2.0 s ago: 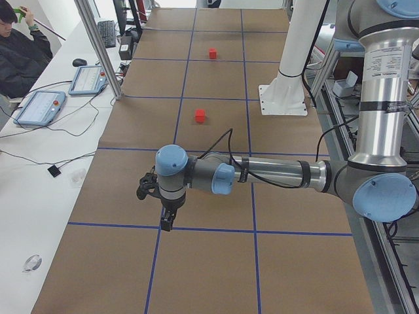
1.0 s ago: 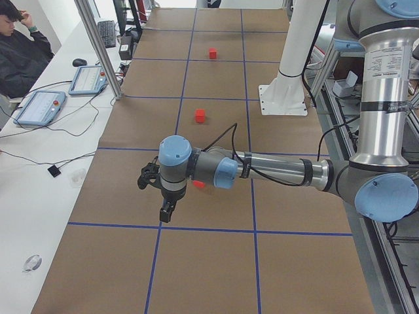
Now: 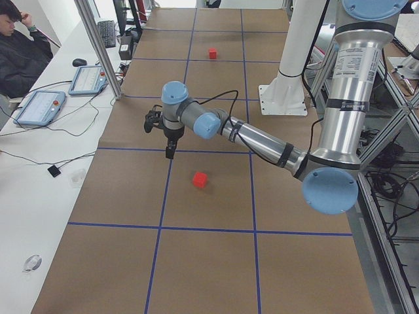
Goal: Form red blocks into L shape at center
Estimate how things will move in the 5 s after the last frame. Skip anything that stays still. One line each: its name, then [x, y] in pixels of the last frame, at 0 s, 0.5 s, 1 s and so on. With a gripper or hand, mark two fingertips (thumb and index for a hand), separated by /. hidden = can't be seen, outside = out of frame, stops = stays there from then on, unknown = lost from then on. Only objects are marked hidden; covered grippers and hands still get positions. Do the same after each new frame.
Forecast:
red block: hidden [200, 116] [200, 116] [200, 116] [200, 116] [200, 116] [199, 113] [196, 105] [191, 94] [185, 88] [184, 93]
robot's left gripper: [171, 158]/[176, 140] [185, 120]/[186, 106] [199, 111]/[199, 99] [201, 113]/[201, 103] [200, 117]/[200, 106] [200, 118]/[200, 108] [200, 119]/[200, 110] [198, 114]/[199, 108] [191, 96]/[191, 90] [185, 93]/[185, 87] [184, 96]/[184, 91]

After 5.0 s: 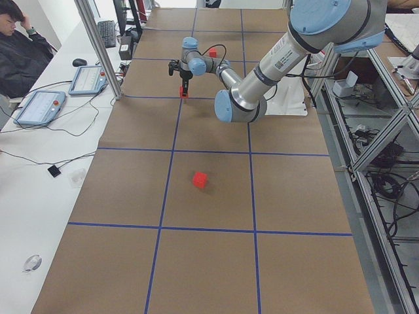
robot's left gripper: [184, 96]/[184, 91] [185, 97]/[185, 92] [186, 98]/[186, 92] [187, 98]/[187, 92] [186, 96]/[187, 87] [175, 87]/[176, 76] [171, 87]/[172, 75] [171, 89]/[172, 78] [172, 91]/[173, 80] stops
robot's right gripper: [207, 7]/[207, 4] [207, 7]/[206, 4] [206, 7]/[206, 4] [206, 7]/[206, 4] [205, 7]/[205, 3] [201, 12]/[201, 9] [204, 35]/[204, 29] [209, 51]/[209, 45] [210, 54]/[210, 47] [212, 57]/[212, 50] [213, 56]/[212, 52]

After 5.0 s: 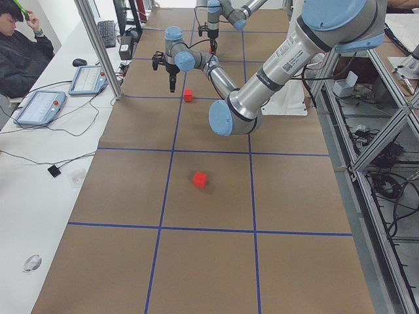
red block: [213, 54] [211, 60] [209, 66] hidden hidden hidden hidden hidden hidden hidden hidden
robot's left gripper: [173, 92]/[173, 81] [172, 95]/[174, 83] [165, 114]/[168, 102] [159, 130]/[164, 118] stops
robot's right gripper: [213, 56]/[212, 52] [210, 55]/[209, 52] [209, 67]/[208, 63] [205, 84]/[204, 79] [200, 96]/[199, 91] [199, 97]/[199, 91] stops

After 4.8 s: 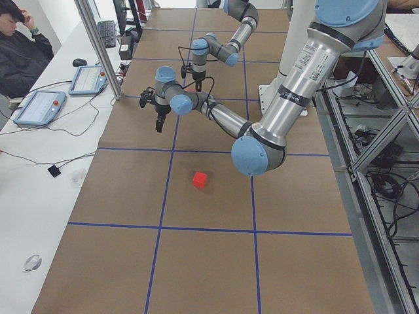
robot's left gripper: [159, 132]/[164, 119] [160, 132]/[164, 119] [160, 132]/[164, 120] [160, 133]/[164, 120] [160, 132]/[164, 120] [163, 134]/[167, 121] [180, 150]/[184, 135] [193, 174]/[198, 158] [194, 180]/[200, 164] [194, 183]/[200, 168] [195, 185]/[200, 170]
robot's right gripper: [197, 98]/[198, 93] [197, 98]/[197, 93] [196, 98]/[196, 93] [196, 98]/[196, 92] [194, 98]/[195, 90] [187, 87]/[189, 79] [184, 64]/[186, 57] [185, 58]/[187, 52] stops

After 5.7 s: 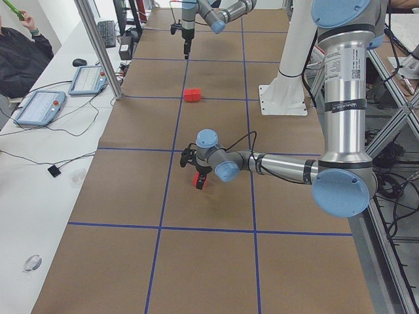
red block: [200, 180] [200, 179] [200, 178] [191, 160] [180, 138] [177, 124] [180, 119] [182, 113] [183, 106] [183, 104] [184, 102]
person's hand: [21, 20]/[19, 12] [19, 22]/[18, 14] [17, 24]/[16, 17] [18, 25]/[18, 19] [19, 26]/[21, 20] stops
robot's left gripper: [200, 188]/[205, 173] [201, 189]/[206, 174] [201, 185]/[204, 176] [192, 168]/[194, 159] [181, 144]/[184, 136] [178, 128]/[180, 121] [185, 120]/[180, 114] [187, 116]/[180, 112] [187, 108]/[179, 105] [193, 102]/[185, 101] [191, 102]/[183, 101]

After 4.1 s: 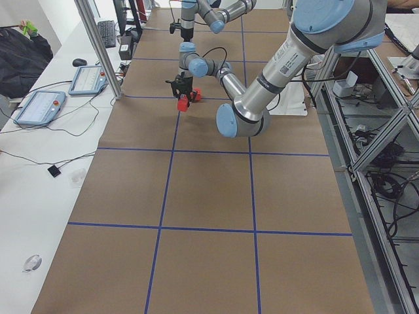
robot's left gripper: [188, 107]/[180, 105] [193, 102]/[185, 101] [191, 102]/[183, 101] [189, 101]/[181, 101] [189, 99]/[180, 99] [192, 100]/[184, 100] stops

